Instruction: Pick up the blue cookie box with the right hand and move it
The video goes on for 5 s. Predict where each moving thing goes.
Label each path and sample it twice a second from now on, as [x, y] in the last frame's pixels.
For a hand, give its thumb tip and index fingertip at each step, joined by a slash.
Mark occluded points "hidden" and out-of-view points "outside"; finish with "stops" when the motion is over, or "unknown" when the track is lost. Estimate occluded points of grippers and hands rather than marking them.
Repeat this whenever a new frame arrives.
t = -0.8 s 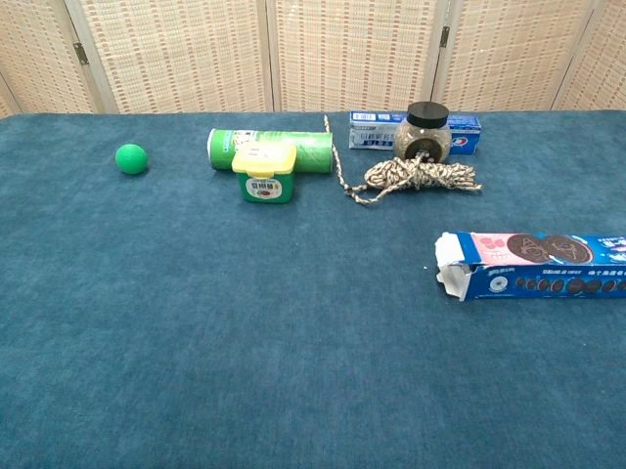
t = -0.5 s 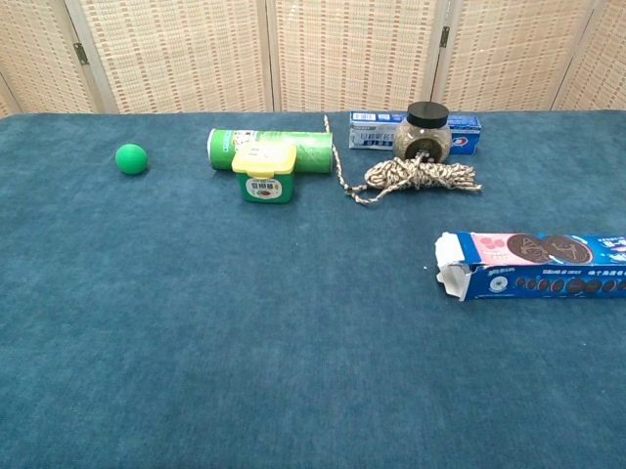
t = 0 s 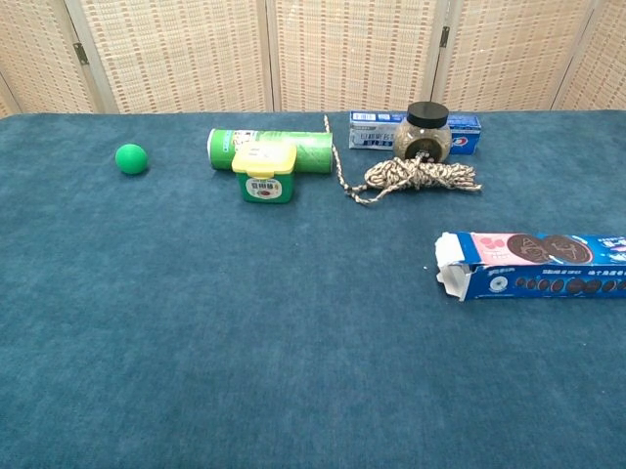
blue cookie box: [558, 266] [558, 266] [558, 266] [558, 266] [558, 263] [558, 235] [545, 176] [541, 92] [558, 31] [530, 35] [483, 162]
small blue cookie packet: hidden hidden hidden hidden hidden hidden hidden hidden [481, 151] [502, 179] [502, 179]
right robot hand: outside outside outside [624, 274]/[624, 238] [624, 274]/[623, 236] [624, 238]/[624, 197] [623, 154]/[608, 115] [624, 41]/[602, 8] outside outside [582, 167]/[573, 115]

